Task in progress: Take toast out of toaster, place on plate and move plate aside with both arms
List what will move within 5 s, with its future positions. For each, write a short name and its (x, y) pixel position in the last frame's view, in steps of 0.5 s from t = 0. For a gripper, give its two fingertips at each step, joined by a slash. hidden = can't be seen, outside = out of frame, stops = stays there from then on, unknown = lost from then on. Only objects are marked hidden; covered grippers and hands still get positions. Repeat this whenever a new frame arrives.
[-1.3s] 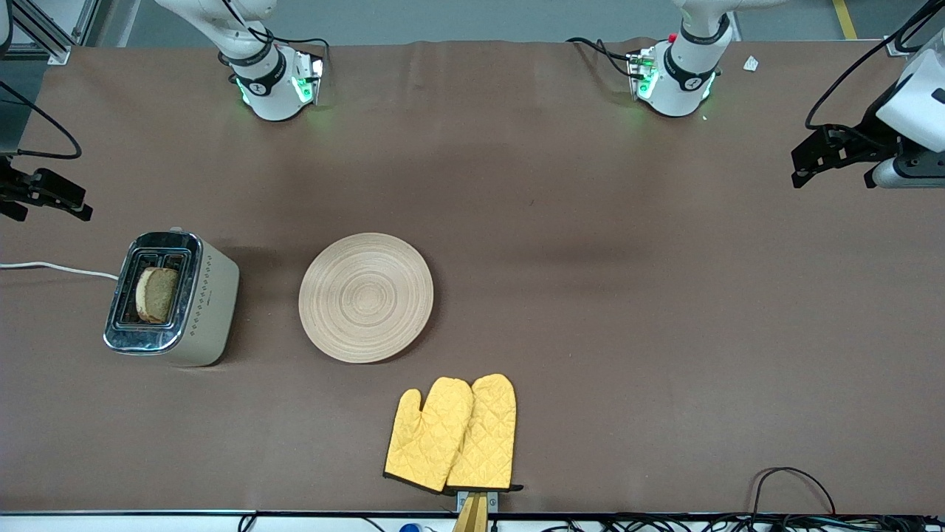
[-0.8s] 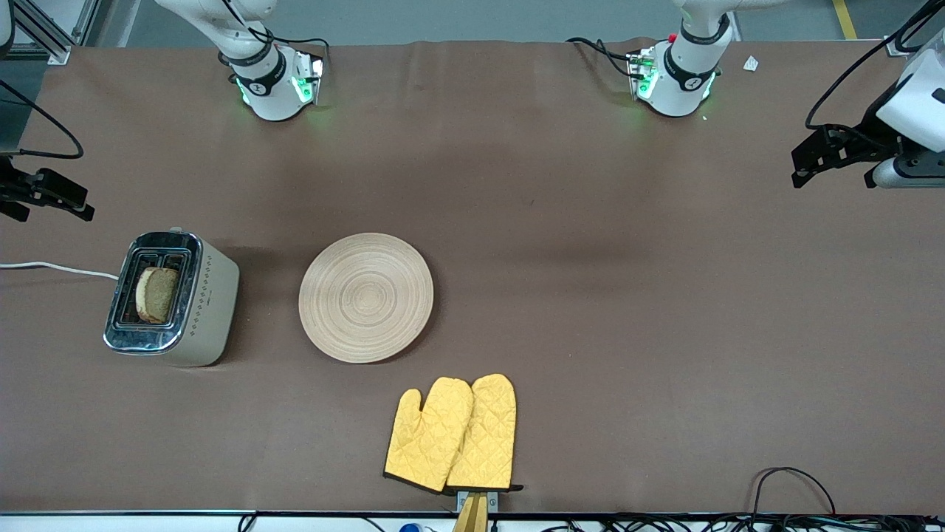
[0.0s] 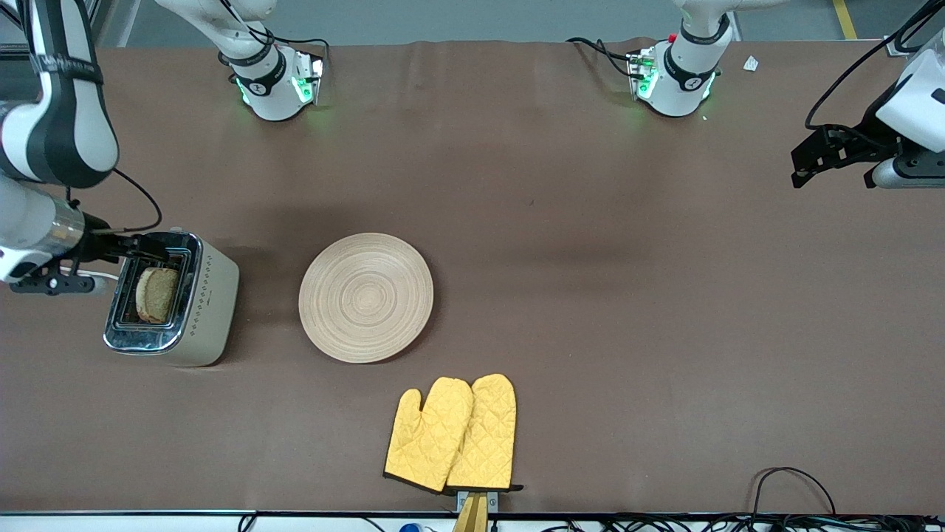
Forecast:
slice of toast: (156, 296) (156, 296) (145, 288) (180, 283) (303, 297) (333, 299) stops
robot's left gripper: (797, 183)/(863, 183) (797, 183)/(863, 183) (797, 183)/(863, 183) (797, 183)/(863, 183) (795, 184)/(861, 184) (727, 204)/(775, 210) (616, 258)/(647, 260) (488, 280)/(520, 275) (426, 281)/(457, 277) (410, 282)/(438, 280) (417, 286)/(424, 286)
robot's right gripper: (119, 259)/(164, 258) (138, 281)/(165, 282) (140, 281)/(146, 281) (160, 250)/(166, 250) (293, 278)/(298, 278) (375, 270)/(379, 270) (297, 287)/(312, 285) (229, 276)/(264, 270) (81, 239)/(130, 236) (15, 230)/(78, 230) (10, 230)/(72, 229)

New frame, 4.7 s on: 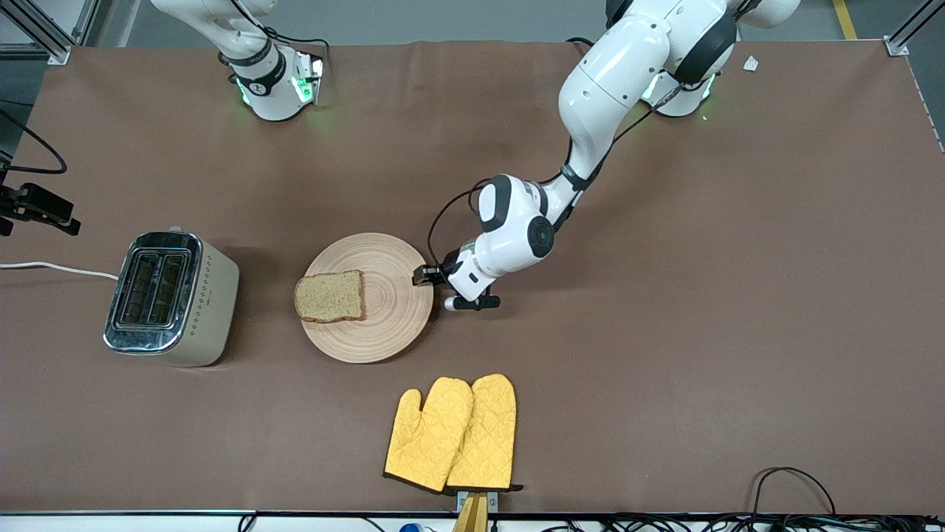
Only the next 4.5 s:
slice of toast: (329, 297) (328, 299) (342, 311) (437, 284) (565, 297) (627, 300) (638, 299) stops
round wooden plate: (366, 297) (363, 301) (381, 314) (477, 293) (605, 305) (664, 306) (673, 304) stops
robot's left gripper: (411, 282)/(430, 281) (412, 288)/(416, 289) (435, 306)/(439, 306) (539, 296)/(542, 297) (672, 308)/(673, 309) (721, 308)/(722, 309) (726, 305)/(727, 307) (787, 313)/(802, 327) (795, 301)/(834, 318) (759, 231)/(816, 243)
robot's right gripper: (11, 230)/(74, 229) (11, 229)/(74, 229) (10, 226)/(70, 226) (19, 227)/(79, 226) (29, 229)/(88, 226) (30, 227)/(90, 224) stops

